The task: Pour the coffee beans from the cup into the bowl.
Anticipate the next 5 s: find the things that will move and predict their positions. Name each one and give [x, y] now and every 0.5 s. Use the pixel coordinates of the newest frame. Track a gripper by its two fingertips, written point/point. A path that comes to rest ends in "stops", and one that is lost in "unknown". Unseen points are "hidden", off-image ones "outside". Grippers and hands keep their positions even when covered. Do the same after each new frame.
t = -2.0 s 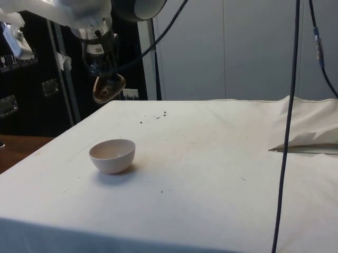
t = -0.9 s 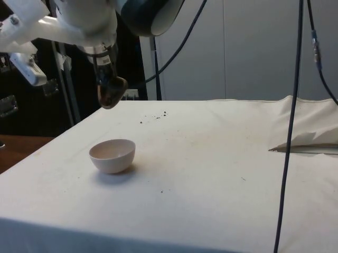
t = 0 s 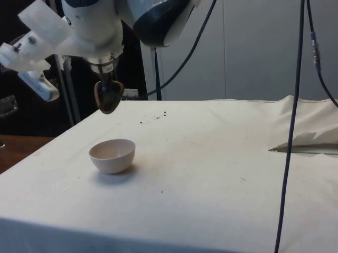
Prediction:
brown wooden cup: [109, 97] [106, 99] [103, 103] [99, 110] [99, 112] [100, 112] hidden hidden hidden hidden hidden
black two-finger gripper: [106, 92]/[109, 89] [105, 95]/[107, 91] [102, 99]/[104, 95] [99, 106]/[100, 101] [99, 108]/[99, 102] [100, 108]/[100, 102] [102, 107]/[102, 101] [103, 104]/[102, 98] [101, 99]/[100, 93] [99, 94]/[98, 88] [98, 90]/[97, 84]

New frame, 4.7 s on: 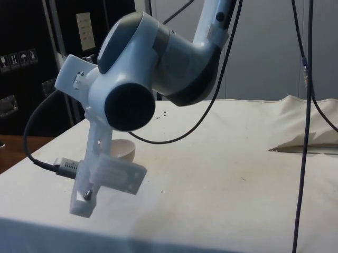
black two-finger gripper: [99, 92]/[98, 86] [97, 89]/[96, 83] [97, 86]/[96, 80] [97, 83]/[96, 77] [96, 80]/[95, 75] [95, 79]/[94, 73] [98, 79]/[97, 73] [103, 81]/[102, 75] [106, 82]/[105, 77] [108, 84]/[107, 78] [112, 86]/[111, 81]

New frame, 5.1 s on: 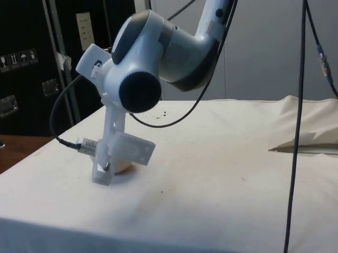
brown wooden cup: hidden hidden [128, 97] [132, 97] [142, 99] [151, 102] [158, 105] [162, 112] [165, 120] [169, 129] [173, 135]
black two-finger gripper: [113, 87]/[112, 81] [119, 90]/[118, 84] [126, 92]/[125, 86] [132, 94]/[132, 88] [141, 95]/[142, 89] [149, 98]/[152, 92] [156, 101]/[160, 96] [160, 107]/[163, 103] [163, 115]/[167, 111] [167, 124]/[171, 120] [170, 130]/[175, 126]

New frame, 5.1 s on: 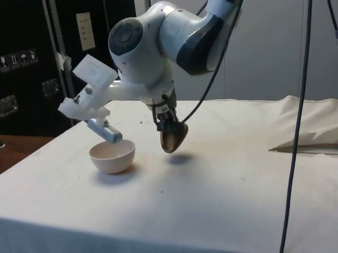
brown wooden cup: [174, 137] [175, 136] [175, 138] [172, 141] [171, 145] [173, 145] stops
black two-finger gripper: [171, 131]/[175, 128] [173, 131]/[177, 127] [173, 132]/[177, 129] [170, 135]/[175, 132] [171, 138]/[175, 135] [173, 139]/[177, 136] [175, 138]/[179, 135] [176, 137]/[181, 133] [174, 137]/[185, 126] [163, 129]/[179, 113] [151, 114]/[168, 98]

